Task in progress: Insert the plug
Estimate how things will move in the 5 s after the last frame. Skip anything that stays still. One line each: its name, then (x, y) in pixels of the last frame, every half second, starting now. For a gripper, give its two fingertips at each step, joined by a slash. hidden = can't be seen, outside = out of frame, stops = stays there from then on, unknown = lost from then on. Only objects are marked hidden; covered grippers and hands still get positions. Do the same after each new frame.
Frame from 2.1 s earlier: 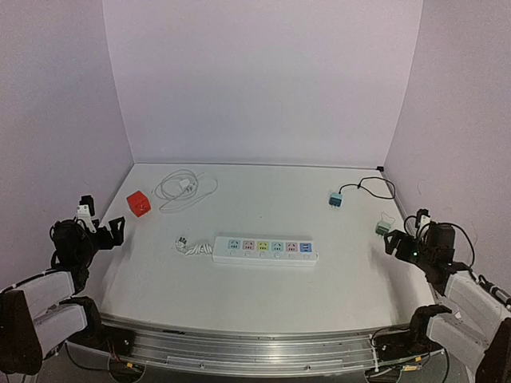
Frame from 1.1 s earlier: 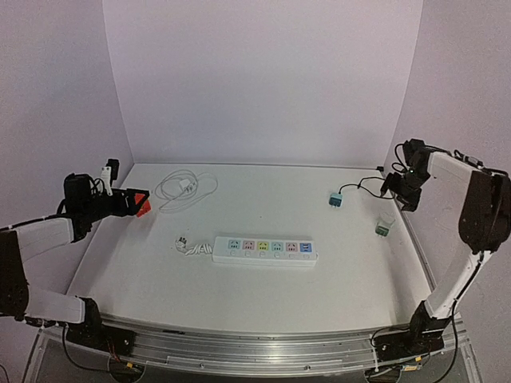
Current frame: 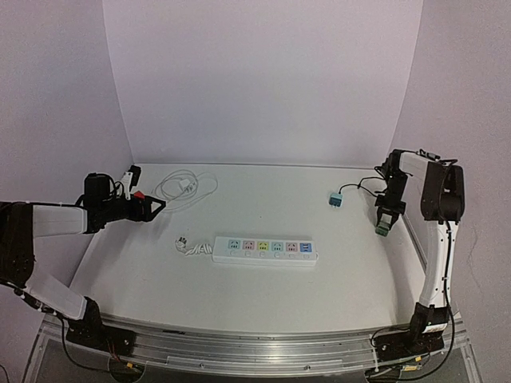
green charger plug: (382, 228) (373, 176) (300, 142) (247, 120) (242, 118) (240, 120) (239, 137) (243, 154) (243, 156) stops
robot's left gripper: (145, 201)/(164, 204) (163, 182)/(180, 190) (220, 141)/(236, 162) (239, 117)/(255, 134) (241, 118)/(251, 130) (241, 121)/(246, 126) (239, 137)/(244, 144) (243, 151)/(246, 160) (245, 154)/(247, 164) stops
robot's right gripper: (381, 225)/(388, 228) (369, 171)/(378, 174) (305, 117)/(313, 124) (249, 111)/(257, 118) (244, 109)/(251, 116) (240, 115)/(247, 121) (230, 127)/(253, 139) (242, 143)/(261, 155) (239, 149)/(256, 158) (242, 150)/(253, 157) (242, 156)/(249, 161)

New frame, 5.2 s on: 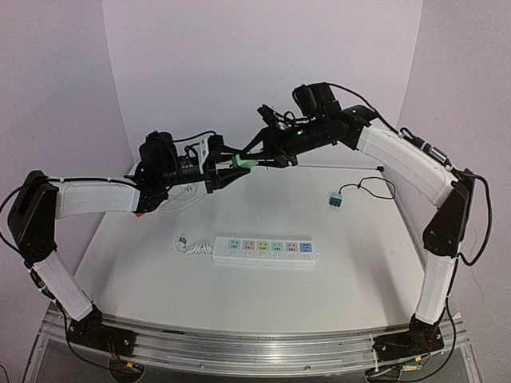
green charger plug: (245, 160) (284, 191) (301, 219) (298, 235) (295, 240) (294, 242) (293, 244) stops
robot's left gripper: (245, 153)/(249, 170) (242, 193)/(239, 226) (230, 226)/(226, 253) (230, 235)/(227, 260) stops
robot's right gripper: (242, 157)/(250, 162) (288, 190)/(299, 194) (294, 215)/(306, 217) (289, 233)/(301, 235) (288, 237)/(300, 239) (288, 239)/(299, 241) (287, 243)/(298, 244) (287, 246)/(298, 246) (283, 249)/(300, 249) (278, 244)/(299, 245) (284, 236)/(308, 237)

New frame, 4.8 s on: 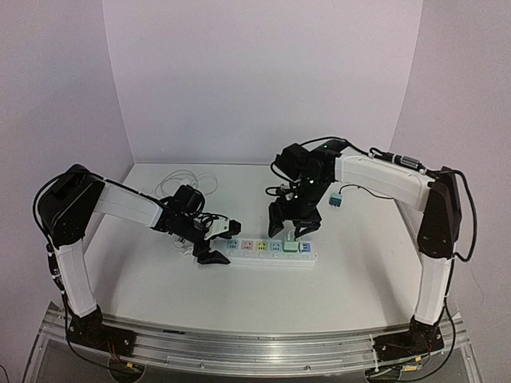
teal charger plug with black cable: (335, 199) (335, 199) (335, 199) (335, 199) (335, 199) (334, 191) (325, 134) (271, 109) (241, 109) (241, 106) (245, 126)
robot's left gripper: (230, 238)/(228, 262) (235, 231)/(233, 255) (235, 221)/(237, 240) (233, 219)/(237, 236) (233, 219)/(237, 235) (232, 218)/(237, 233) (236, 160)/(245, 179) (243, 114)/(261, 133) (241, 105)/(255, 115) (241, 104)/(248, 108) (245, 125)/(250, 133)
robot's right gripper: (271, 235)/(295, 236) (308, 193)/(337, 201) (335, 179)/(355, 184) (327, 190)/(346, 195) (330, 196)/(341, 200) (333, 194)/(342, 196) (315, 114)/(325, 120) (267, 96)/(275, 104) (241, 101)/(249, 109) (239, 97)/(246, 106) (252, 107)/(264, 126)

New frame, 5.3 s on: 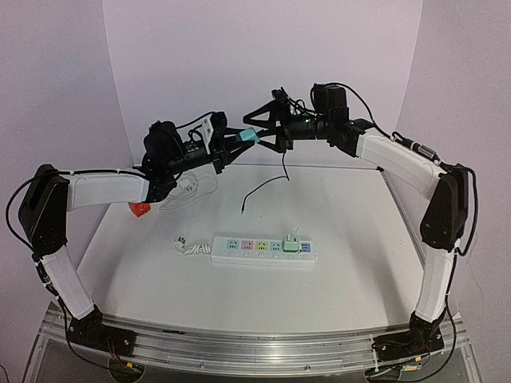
teal charger plug with black cable: (248, 136) (250, 147) (250, 148) (262, 153) (264, 199) (270, 233) (274, 240) (276, 241) stops
robot's left gripper: (248, 133)/(252, 142) (251, 142)/(254, 151) (251, 143)/(254, 152) (238, 130)/(250, 162) (224, 201)/(223, 229) (227, 235)/(222, 261) (226, 237)/(221, 262) (226, 238)/(221, 262) (228, 240)/(222, 265) stops
robot's right gripper: (246, 120)/(254, 139) (248, 141)/(255, 153) (248, 144)/(253, 152) (255, 147)/(264, 155) (260, 201)/(273, 204) (260, 231)/(274, 232) (268, 238)/(282, 238) (269, 238)/(283, 238) stops

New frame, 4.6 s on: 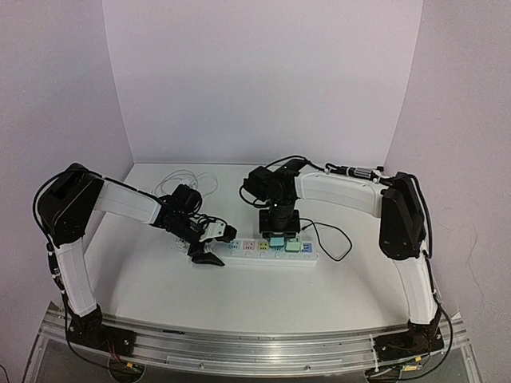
green charger plug: (293, 245) (296, 245) (297, 245) (297, 245) (297, 245) (297, 245) (297, 245) (298, 244) (299, 244) (304, 245) (305, 245)
teal charger plug with black cable: (277, 241) (280, 241) (281, 242) (281, 243) (281, 244) (281, 245) (281, 244) (282, 244) (283, 244) (288, 244) (289, 244)
white power strip: (266, 251) (268, 251) (269, 251) (269, 251) (269, 251) (269, 251) (269, 251) (270, 251) (271, 252) (276, 253) (277, 253)
robot's left gripper: (228, 242)/(223, 265) (228, 242)/(223, 264) (228, 242)/(223, 264) (228, 242)/(223, 264) (228, 242)/(224, 263) (228, 242)/(224, 263) (230, 237)/(226, 259) (232, 234)/(228, 255) stops
robot's right gripper: (270, 238)/(284, 239) (273, 238)/(287, 237) (275, 240)/(288, 238) (275, 240)/(288, 239) (276, 243)/(289, 242) (276, 246)/(290, 245) (276, 243)/(289, 243) (274, 242)/(290, 242) (273, 242)/(291, 241) (277, 241)/(297, 239) (280, 237)/(300, 235)

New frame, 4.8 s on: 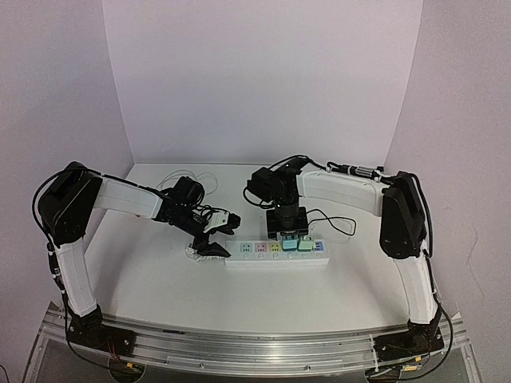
teal charger plug with black cable: (289, 244) (290, 245) (291, 245) (291, 245) (291, 245) (291, 245) (292, 244) (295, 244) (298, 244) stops
robot's left gripper: (232, 234)/(229, 255) (237, 226)/(235, 248) (248, 220)/(247, 242) (273, 228)/(273, 251) (284, 230)/(286, 247) (289, 233)/(291, 245) (291, 239)/(292, 246) (293, 238)/(294, 245) (294, 243)/(295, 250) stops
robot's right gripper: (278, 237)/(298, 236) (280, 234)/(302, 233) (281, 235)/(305, 237) (285, 226)/(308, 231) (288, 224)/(310, 228) (291, 226)/(313, 229) (293, 229)/(315, 231) (299, 226)/(321, 229) (298, 232)/(319, 236) (302, 236)/(321, 239) (303, 236)/(323, 239)

